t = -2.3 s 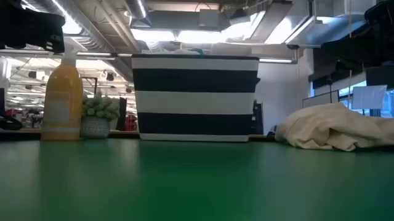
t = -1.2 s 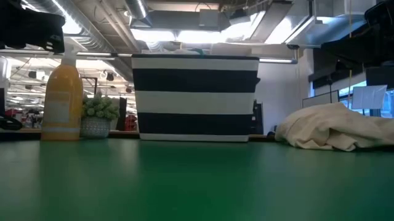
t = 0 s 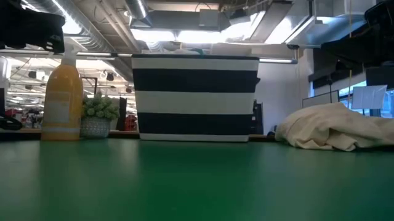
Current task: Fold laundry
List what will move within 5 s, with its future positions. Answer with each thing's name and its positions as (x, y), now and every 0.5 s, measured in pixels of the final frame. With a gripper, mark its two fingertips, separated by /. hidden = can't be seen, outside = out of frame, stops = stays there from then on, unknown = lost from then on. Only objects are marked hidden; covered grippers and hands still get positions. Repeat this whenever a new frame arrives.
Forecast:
robot's left gripper: (61, 18)/(61, 18) (61, 18)/(61, 18) (69, 15)/(69, 15) (83, 4)/(83, 4) outside outside (160, 7)/(160, 7) (171, 21)/(171, 22) (175, 23)/(179, 26) (183, 41)/(187, 44) (173, 53)/(175, 55)
robot's right gripper: (323, 45)/(322, 46) (323, 45)/(322, 46) (323, 46)/(322, 46) (319, 30)/(319, 30) (314, 37)/(314, 37) stops

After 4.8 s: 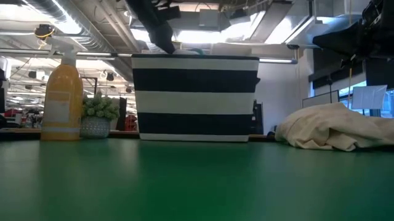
teal shorts with white mesh lining: (192, 83) (192, 83) (188, 53) (185, 37) (179, 43) (166, 55) (144, 72) (99, 102) (104, 105) (105, 109) (109, 118)
robot's left gripper: (174, 51)/(176, 55) (177, 47)/(178, 48) outside outside outside outside outside outside (135, 40)/(131, 37) (129, 54)/(123, 53) (129, 25)/(123, 21)
robot's right gripper: (313, 37)/(313, 37) (313, 37)/(313, 37) (313, 37)/(313, 37) (324, 5)/(324, 5) outside outside (255, 5)/(255, 5) (255, 4)/(255, 5) (256, 10)/(256, 10) (243, 31)/(243, 31) (222, 79)/(214, 82)

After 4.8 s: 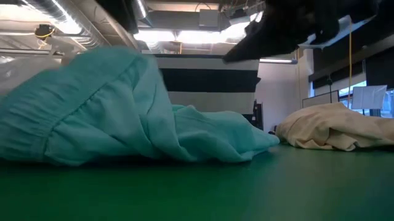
teal shorts with white mesh lining: (108, 115) (113, 120) (130, 120) (148, 123) (159, 124) (163, 124) (178, 125) (180, 125) (186, 125) stops
robot's left gripper: (137, 34)/(131, 30) (99, 47)/(91, 47) (62, 111)/(50, 114) (97, 97)/(82, 93) (74, 88)/(53, 84) (81, 117)/(67, 117) (115, 122)/(107, 120) (120, 144)/(115, 145) (150, 105)/(150, 105) (139, 78)/(139, 78) (88, 100)/(83, 100)
robot's right gripper: (225, 61)/(222, 62) (234, 119)/(223, 117) (235, 133)/(235, 127) (240, 127)/(241, 121) (239, 98)/(240, 94) (234, 94)/(235, 91) (226, 87)/(227, 85) (223, 83)/(224, 82) (221, 70)/(220, 72) (231, 37)/(228, 41) (231, 37)/(228, 41)

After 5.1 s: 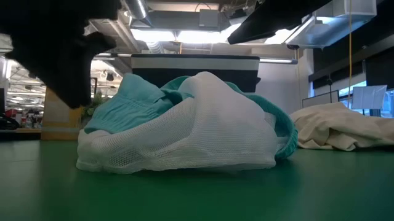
teal shorts with white mesh lining: (187, 126) (190, 126) (209, 126) (218, 124) (217, 114) (217, 112) (217, 108) (217, 104) (205, 122) (200, 129) (200, 129)
robot's left gripper: (90, 106)/(81, 108) (109, 125)/(88, 138) (143, 114)/(129, 126) (152, 108)/(151, 109) (173, 61)/(173, 61) (173, 58)/(173, 58) (170, 61)/(170, 61) (162, 44)/(162, 44) (153, 41)/(152, 42) (138, 58)/(132, 58) (111, 109)/(98, 115)
robot's right gripper: (231, 37)/(228, 41) (231, 37)/(228, 41) (231, 37)/(228, 41) (231, 33)/(229, 38) (272, 70)/(267, 75) (278, 94)/(279, 95) (284, 121)/(285, 118) (291, 119)/(291, 118) (281, 84)/(281, 84) (288, 96)/(287, 96) (282, 101)/(281, 101)

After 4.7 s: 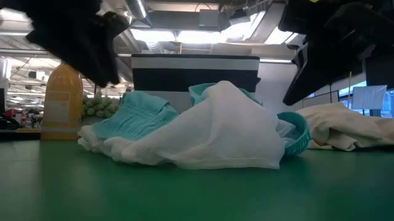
teal shorts with white mesh lining: (200, 129) (200, 129) (200, 129) (200, 129) (201, 129) (203, 129) (201, 126) (198, 122) (198, 114) (198, 87) (198, 64)
robot's left gripper: (117, 85)/(107, 87) (112, 126)/(98, 134) (123, 124)/(106, 134) (134, 118)/(113, 134) (141, 126)/(122, 141) (138, 137)/(132, 143) (137, 135)/(137, 135) (147, 99)/(147, 99) (149, 91)/(149, 91) (149, 29)/(149, 29) outside
robot's right gripper: (285, 102)/(284, 102) (282, 101)/(281, 101) (280, 100)/(279, 100) (279, 99)/(277, 99) (279, 100)/(278, 99) (285, 96)/(283, 97) (293, 91)/(290, 91) (284, 115)/(278, 106) (283, 125)/(282, 124) (267, 60)/(267, 60) (267, 9)/(267, 9)

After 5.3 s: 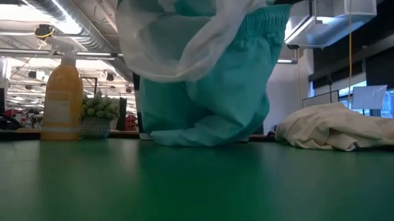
teal shorts with white mesh lining: (200, 64) (194, 72) (219, 88) (243, 98) (262, 101) (262, 101) (261, 101) (257, 99) (243, 95) (220, 80) (214, 75)
robot's left gripper: outside (98, 42)/(98, 42) (76, 54)/(77, 55) (113, 43)/(113, 40) (168, 96)/(165, 100) (178, 106)/(171, 117) (183, 115)/(180, 131) (177, 121)/(175, 127) (169, 84)/(169, 85) outside outside
robot's right gripper: (274, 5)/(274, 5) outside (276, 2)/(276, 2) outside outside outside outside outside (275, 1)/(275, 1) (279, 12)/(279, 12) (284, 54)/(284, 54)

